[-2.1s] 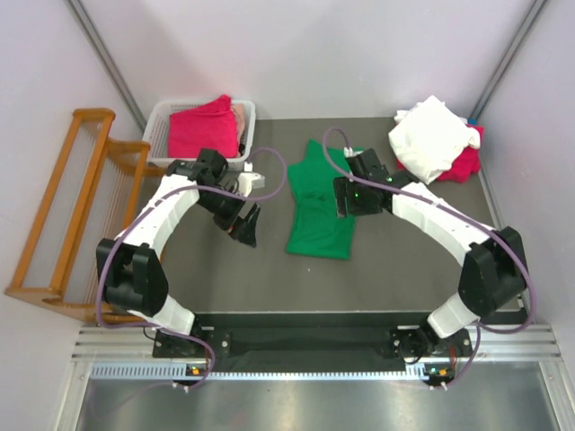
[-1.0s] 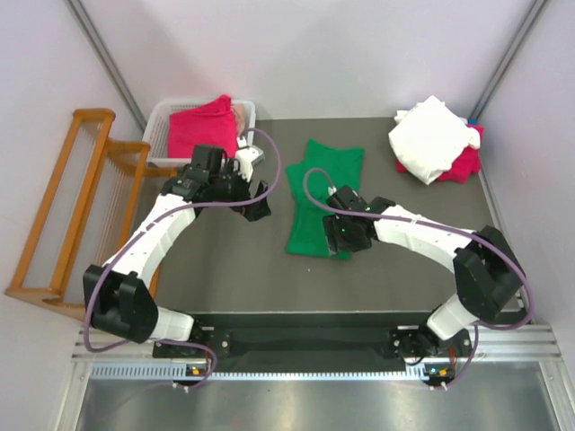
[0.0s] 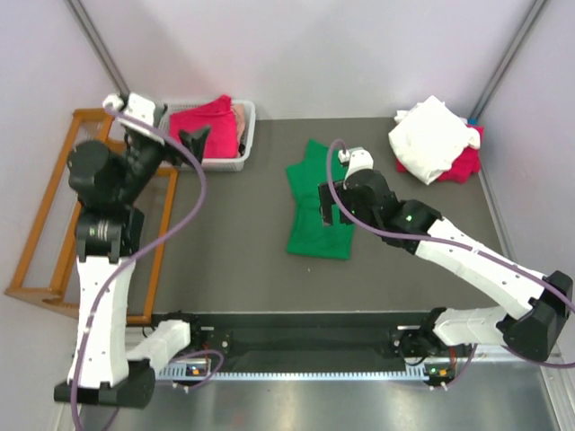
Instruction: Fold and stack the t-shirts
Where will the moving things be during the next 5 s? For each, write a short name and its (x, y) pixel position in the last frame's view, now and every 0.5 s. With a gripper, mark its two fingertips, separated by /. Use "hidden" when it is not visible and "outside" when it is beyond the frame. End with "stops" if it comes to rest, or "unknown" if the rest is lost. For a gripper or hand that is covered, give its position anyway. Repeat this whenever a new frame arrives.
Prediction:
green t-shirt: (323, 200) (323, 200) (323, 200) (323, 200) (323, 200) (323, 200) (323, 200) (323, 200) (323, 200) (322, 207) (321, 215)
robot's left gripper: (168, 105)/(208, 124) (224, 189)/(248, 200) (255, 227)/(272, 239) (268, 233)/(285, 247) (279, 234)/(296, 249) (287, 243)/(299, 253) (287, 248)/(300, 258) (287, 254)/(295, 260) (288, 254)/(294, 260) (286, 253)/(286, 253) (283, 267)/(283, 267)
robot's right gripper: (320, 209)/(352, 200) (318, 224)/(349, 216) (331, 250)/(360, 247) (328, 253)/(357, 251) (328, 253)/(356, 251) (329, 251)/(354, 251) (329, 252)/(353, 252) (332, 255)/(351, 255) (336, 255)/(340, 255) (340, 258)/(343, 258) (343, 270)/(346, 270)

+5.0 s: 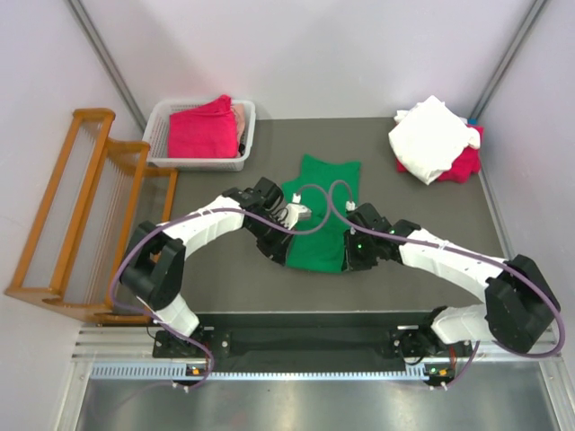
green t-shirt: (321, 215) (320, 219) (320, 209) (320, 203) (320, 201) (321, 197) (323, 193) stops
robot's left gripper: (283, 265)/(283, 265) (283, 262)/(283, 262) (288, 212)/(288, 212) (287, 185)/(287, 185) (292, 173)/(292, 173) (292, 169)/(292, 169) (293, 173)/(293, 173) (284, 175)/(298, 185) (274, 163)/(291, 172) (271, 169)/(288, 177) (251, 168)/(269, 174)
robot's right gripper: (343, 269)/(346, 269) (345, 272)/(348, 272) (337, 225)/(339, 225) (341, 199)/(343, 199) (342, 186)/(344, 186) (340, 178)/(341, 178) (342, 169)/(343, 169) (332, 177)/(357, 181) (337, 175)/(363, 178) (336, 175)/(359, 177) (335, 172)/(353, 174)

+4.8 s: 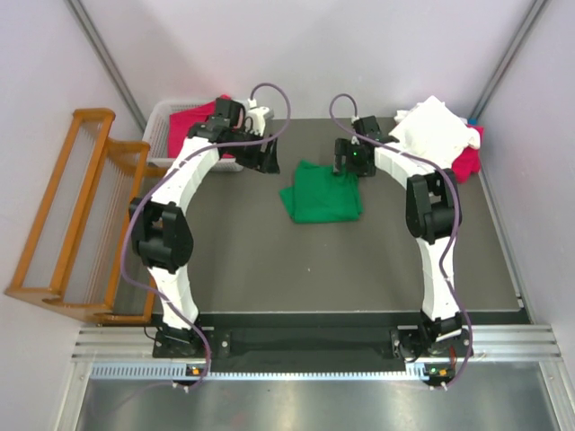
green t-shirt: (323, 193) (323, 192) (323, 193) (333, 158) (375, 132) (432, 112) (461, 117) (456, 138) (457, 139) (462, 139) (466, 141)
white t-shirt: (432, 139) (432, 139) (432, 139) (432, 139) (435, 141) (443, 144) stops
robot's left gripper: (260, 165)/(278, 172) (243, 176)/(261, 181) (233, 177)/(251, 180) (235, 179)/(252, 182) (234, 181)/(251, 184) (235, 191)/(252, 193) (237, 191)/(253, 193) (238, 191)/(253, 193) (236, 193)/(251, 195) (230, 193)/(245, 195) (228, 188)/(242, 189)
robot's right gripper: (334, 172)/(356, 175) (343, 174)/(343, 174) (342, 171)/(342, 172) (335, 135)/(335, 135) (371, 104)/(372, 104) (486, 87)/(487, 87) (485, 107)/(485, 107) (450, 115)/(465, 124) (459, 118)/(481, 130) (476, 96)/(506, 114) (418, 128)/(446, 139)

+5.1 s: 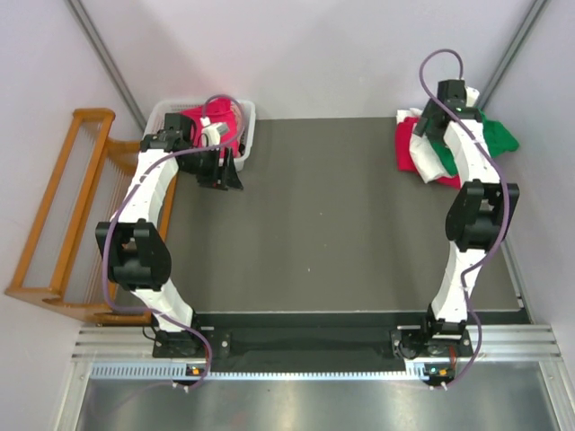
robot's left gripper: (227, 188)/(242, 189) (226, 192)/(240, 193) (225, 196)/(239, 196) (225, 197)/(239, 197) (223, 197)/(238, 197) (221, 198)/(235, 198) (221, 201)/(235, 202) stops
robot's right gripper: (422, 134)/(450, 146) (431, 113)/(460, 127) (465, 116)/(493, 133) (468, 119)/(496, 136) (454, 97)/(482, 114) (440, 121)/(466, 136) (455, 121)/(482, 137) (471, 134)/(496, 153) (468, 98)/(497, 118) (448, 120)/(474, 137) (439, 139)/(464, 154)

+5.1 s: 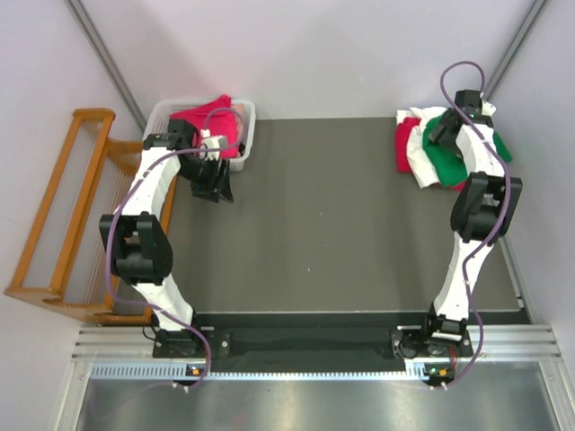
robot's left gripper: (218, 201)/(232, 202) (219, 201)/(232, 202) (219, 200)/(232, 202) (215, 200)/(229, 201) (214, 201)/(228, 202) (213, 201)/(226, 202) (211, 201)/(224, 201) (202, 216)/(214, 215) (198, 214)/(209, 213) stops
robot's right gripper: (436, 143)/(461, 158) (435, 141)/(459, 156) (443, 124)/(469, 140) (452, 114)/(479, 131) (463, 138)/(488, 155) (460, 141)/(485, 158) (439, 112)/(468, 127) (447, 103)/(476, 117) (445, 106)/(473, 119) (435, 120)/(461, 132) (432, 126)/(455, 140)

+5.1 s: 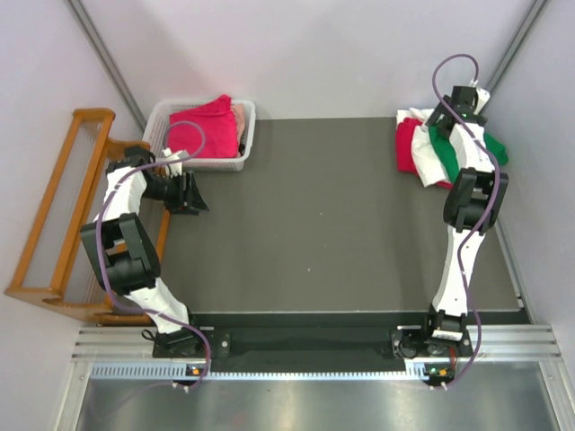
robot's left gripper: (198, 213)/(209, 211) (200, 214)/(210, 213) (200, 216)/(210, 215) (199, 216)/(209, 215) (199, 217)/(209, 216) (199, 217)/(209, 216) (198, 218)/(208, 218) (197, 217)/(207, 216) (196, 216)/(207, 215) (194, 210)/(206, 209) (183, 194)/(199, 195)
robot's right gripper: (432, 126)/(455, 140) (430, 124)/(455, 136) (430, 107)/(457, 118) (426, 121)/(455, 132) (425, 133)/(453, 144) (432, 133)/(461, 145) (445, 117)/(474, 132) (438, 129)/(465, 143) (431, 138)/(456, 151) (428, 131)/(455, 144) (344, 123)/(376, 126)

